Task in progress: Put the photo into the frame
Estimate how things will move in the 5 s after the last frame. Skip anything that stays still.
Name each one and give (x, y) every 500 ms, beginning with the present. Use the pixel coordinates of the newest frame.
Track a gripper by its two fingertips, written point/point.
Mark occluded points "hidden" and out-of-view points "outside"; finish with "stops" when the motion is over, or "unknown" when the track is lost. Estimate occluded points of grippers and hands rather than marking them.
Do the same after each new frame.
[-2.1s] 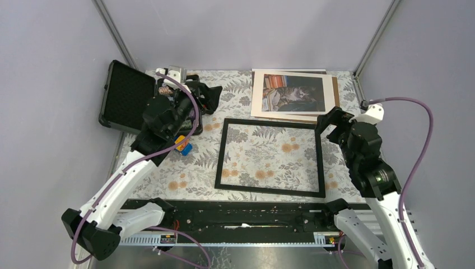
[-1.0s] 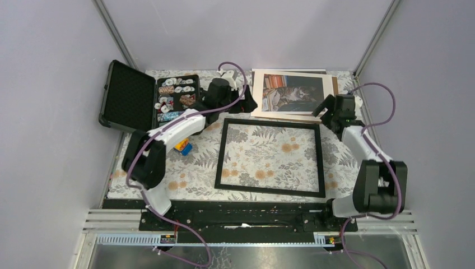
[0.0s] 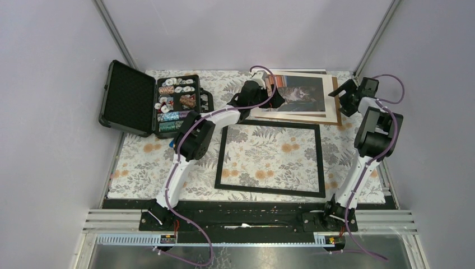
robot's left gripper: (269, 99)/(283, 99) (269, 104)/(284, 103) (269, 106)/(282, 102) (268, 106)/(282, 101) (268, 105)/(281, 101) (268, 105)/(281, 101) (268, 105)/(281, 101) (268, 106)/(281, 101) (269, 106)/(282, 102) (266, 87)/(281, 88) (240, 84)/(258, 84)
robot's right gripper: (330, 94)/(339, 108) (329, 98)/(340, 111) (328, 105)/(339, 117) (326, 104)/(336, 117) (327, 100)/(335, 114) (330, 91)/(334, 104) (331, 96)/(333, 109) (330, 100)/(330, 110) (327, 105)/(327, 105) (336, 98)/(336, 98) (333, 107)/(333, 107)

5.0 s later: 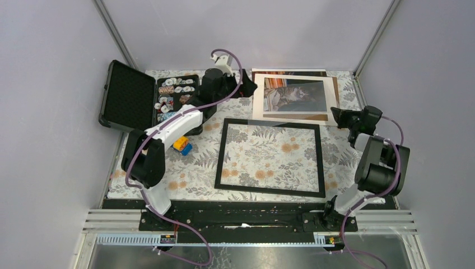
clear glass sheet: (289, 102) (281, 125) (274, 145) (272, 149) stops
robot's left gripper: (239, 85)/(256, 85) (228, 118)/(244, 114) (224, 151)/(236, 146) (227, 157)/(233, 150) (227, 159)/(234, 148) (232, 155)/(236, 147) (236, 148)/(237, 145) (236, 146)/(236, 146) (233, 149)/(233, 149) (233, 151)/(233, 151) (233, 155)/(233, 155)
robot's right gripper: (333, 108)/(333, 108) (324, 135)/(324, 135) (322, 141)/(322, 141) (319, 146)/(319, 146) (319, 147)/(319, 147) (318, 147)/(318, 147) (318, 148)/(318, 148) (317, 150)/(318, 155) (311, 150)/(316, 162) (306, 149)/(310, 157) (307, 158)/(311, 165)

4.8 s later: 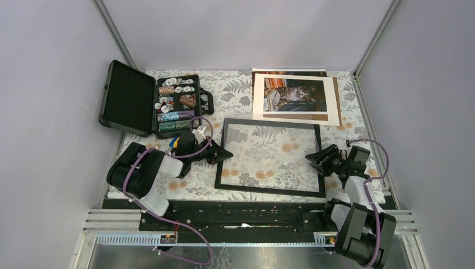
robot's left gripper: (233, 154)/(233, 154) (232, 158)/(232, 158) (230, 162)/(230, 162) (230, 163)/(230, 163) (230, 164)/(230, 164) (230, 164)/(230, 164) (229, 165)/(229, 165) (230, 165)/(230, 165) (228, 167)/(229, 165) (221, 168)/(227, 163) (215, 166)/(226, 159)
robot's right gripper: (306, 155)/(310, 162) (308, 161)/(311, 167) (312, 169)/(312, 170) (312, 176)/(312, 176) (312, 177)/(312, 177) (312, 178)/(312, 178) (312, 179)/(312, 179) (312, 178)/(312, 178) (313, 176)/(313, 176) (313, 176)/(313, 176) (312, 170)/(318, 183)

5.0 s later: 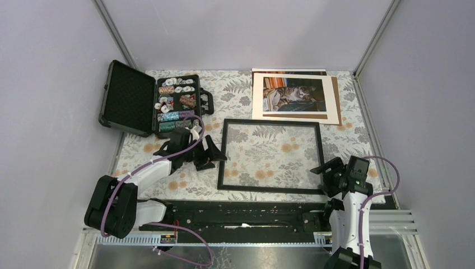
robot's left gripper: (215, 165)/(226, 158) (215, 163)/(226, 157) (220, 144)/(233, 139) (243, 110)/(258, 108) (260, 96)/(275, 94) (264, 101)/(277, 97) (262, 102)/(272, 95) stops
robot's right gripper: (312, 170)/(318, 184) (320, 169)/(330, 189) (316, 143)/(327, 159) (330, 101)/(336, 117) (340, 85)/(347, 100) (332, 99)/(341, 112) (331, 104)/(340, 116) (328, 100)/(336, 112) (322, 102)/(329, 115) (327, 103)/(330, 118) (340, 106)/(346, 121)

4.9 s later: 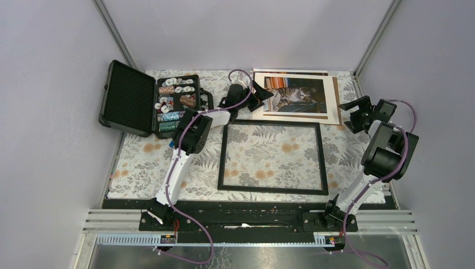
cream mat board: (295, 98) (295, 98) (295, 98) (296, 98) (298, 99) (300, 100) (300, 98) (299, 95) (306, 93) (348, 78) (346, 82)
robot's left gripper: (264, 103)/(272, 94) (264, 103)/(273, 94) (264, 103)/(273, 94) (265, 102)/(273, 94) (266, 102)/(274, 93) (268, 102)/(275, 93) (268, 102)/(275, 93) (268, 102)/(275, 93) (267, 105)/(278, 98) (249, 76)/(260, 69) (223, 118)/(237, 112)
robot's right gripper: (340, 106)/(345, 121) (339, 111)/(344, 123) (338, 111)/(343, 121) (335, 109)/(342, 121) (339, 109)/(345, 124) (340, 114)/(344, 129) (338, 111)/(338, 123) (333, 103)/(333, 110) (339, 105)/(339, 105) (378, 55)/(378, 55) (343, 71)/(343, 71)

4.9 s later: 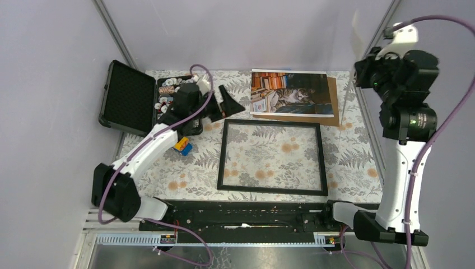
cream mat board: (353, 74) (301, 139) (287, 146) (290, 147) (295, 147) (300, 145) (305, 144) (298, 144) (287, 144) (281, 149) (275, 154)
robot's left gripper: (231, 113)/(244, 107) (192, 136)/(208, 128) (193, 141)/(208, 133) (230, 154)/(238, 145) (253, 156)/(258, 148) (252, 151)/(259, 141) (267, 144)/(267, 144) (267, 146)/(267, 146) (248, 153)/(248, 153) (237, 158)/(237, 158) (232, 165)/(232, 165)
robot's right gripper: (356, 63)/(356, 63) (268, 133)/(268, 133) (258, 162)/(258, 162) (261, 161)/(261, 161) (264, 161)/(264, 161) (266, 161)/(266, 161) (266, 163)/(271, 160) (279, 147)/(302, 142) (300, 141)/(324, 140) (293, 145)/(317, 145) (296, 144)/(318, 146)

